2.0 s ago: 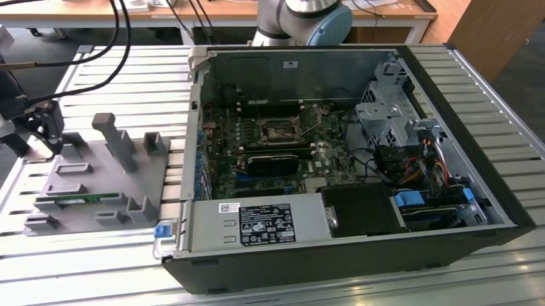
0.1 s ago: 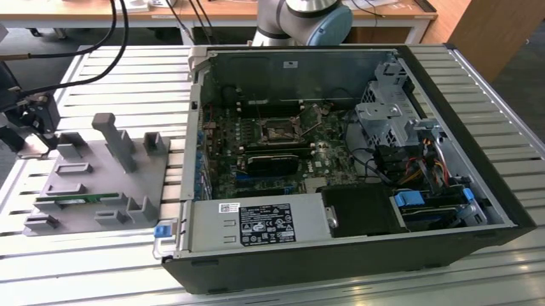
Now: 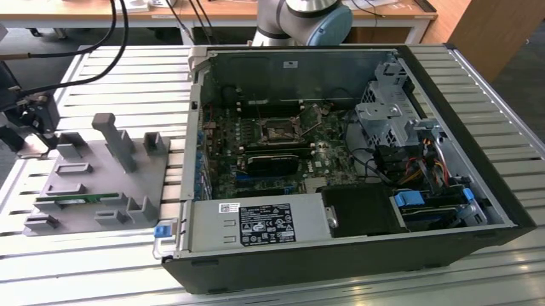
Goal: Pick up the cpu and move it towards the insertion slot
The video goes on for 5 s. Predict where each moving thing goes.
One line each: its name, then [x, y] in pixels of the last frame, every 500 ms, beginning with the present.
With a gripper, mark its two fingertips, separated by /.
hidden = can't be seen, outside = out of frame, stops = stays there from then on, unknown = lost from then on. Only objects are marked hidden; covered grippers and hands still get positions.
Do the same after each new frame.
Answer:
square silver CPU: [33, 146] [32, 145] [30, 143] [29, 142] [27, 140] [25, 138] [23, 136] [22, 135] [20, 133] [17, 130] [15, 128]
gripper: [55, 144]/[27, 145] [54, 143]/[25, 144] [53, 141]/[24, 143] [52, 140]/[22, 141] [50, 138]/[21, 140] [49, 136]/[19, 138] [47, 134]/[17, 136] [46, 132]/[16, 134] [44, 131]/[14, 132] [42, 129]/[12, 130] [40, 126]/[9, 127]

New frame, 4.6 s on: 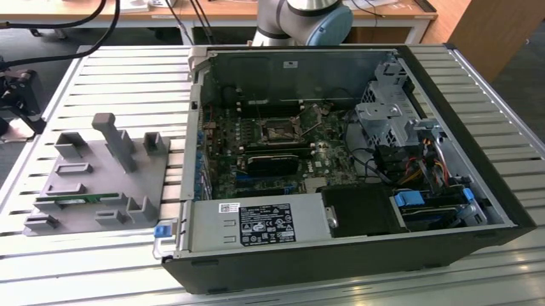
square silver CPU: [17, 130] [15, 128] [13, 125] [11, 123] [9, 119] [6, 116] [4, 112] [1, 108] [0, 105] [0, 102] [0, 99]
gripper: [42, 128]/[11, 129] [40, 126]/[9, 127] [38, 123]/[7, 125] [36, 120]/[4, 122] [34, 117]/[2, 119] [31, 114]/outside [29, 111]/outside [25, 107]/outside [22, 102]/outside [18, 97]/outside [14, 93]/outside

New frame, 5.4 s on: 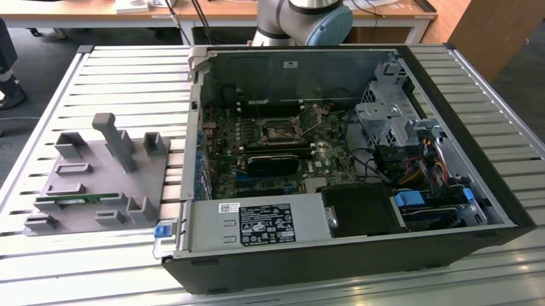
square silver CPU: [0, 97] [0, 95] [2, 94] [8, 94] [15, 93] [22, 92] [28, 91] [37, 90] [45, 90] [54, 89] [64, 89]
gripper: [17, 92]/outside [23, 92]/outside [29, 92]/outside [37, 92]/[2, 93] [43, 91]/[9, 92] [49, 89]/[15, 90] [56, 89]/[22, 90] [64, 89]/[30, 90] [71, 89]/[38, 90] [80, 88]/[47, 89] [88, 88]/[55, 89]

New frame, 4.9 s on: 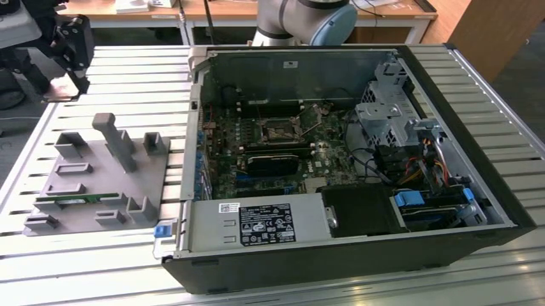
square silver CPU: [62, 89] [71, 89] [80, 88] [88, 88] [96, 88] [103, 88] [109, 87] [115, 86] [121, 85] [126, 84] [131, 83]
gripper: [87, 88]/[53, 89] [95, 88]/[62, 89] [104, 88]/[71, 89] [112, 87]/[79, 88] [120, 87]/[88, 88] [127, 86]/[95, 87] [133, 86]/[100, 87] [138, 85]/[106, 86] [142, 84]/[110, 85] [147, 83]/[116, 84] [153, 82]/[121, 83]

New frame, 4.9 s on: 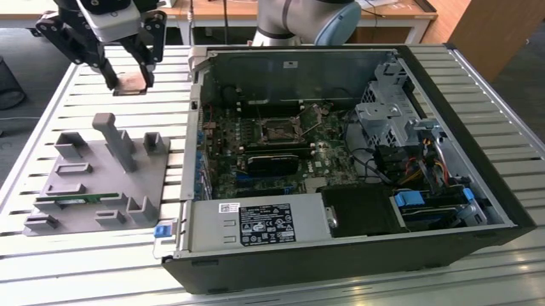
square silver CPU: [130, 83] [136, 82] [141, 81] [147, 80] [152, 79] [159, 78] [166, 77] [173, 76] [179, 75] [185, 73] [190, 72]
gripper: [151, 82]/[120, 83] [157, 81]/[125, 82] [162, 81]/[131, 82] [167, 80]/[137, 81] [173, 79]/[143, 79] [179, 77]/[149, 78] [186, 76]/[156, 77] [192, 75]/[162, 76] [198, 74]/[168, 75] [204, 73]/[174, 73] [209, 72]/[180, 72]

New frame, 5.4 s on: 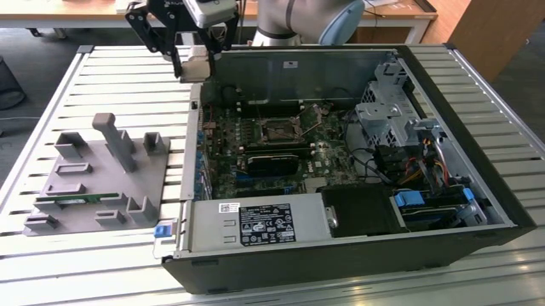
square silver CPU: [195, 71] [201, 70] [207, 69] [213, 68] [219, 67] [225, 66] [230, 64] [236, 63] [240, 62] [245, 60] [249, 59]
gripper: [214, 71]/[185, 71] [219, 70]/[190, 70] [225, 69]/[196, 69] [230, 68]/[202, 68] [236, 67]/[208, 67] [241, 66]/[213, 66] [246, 65]/[218, 65] [251, 63]/[224, 64] [256, 62]/[229, 63] [260, 61]/[233, 62] [265, 60]/[238, 60]

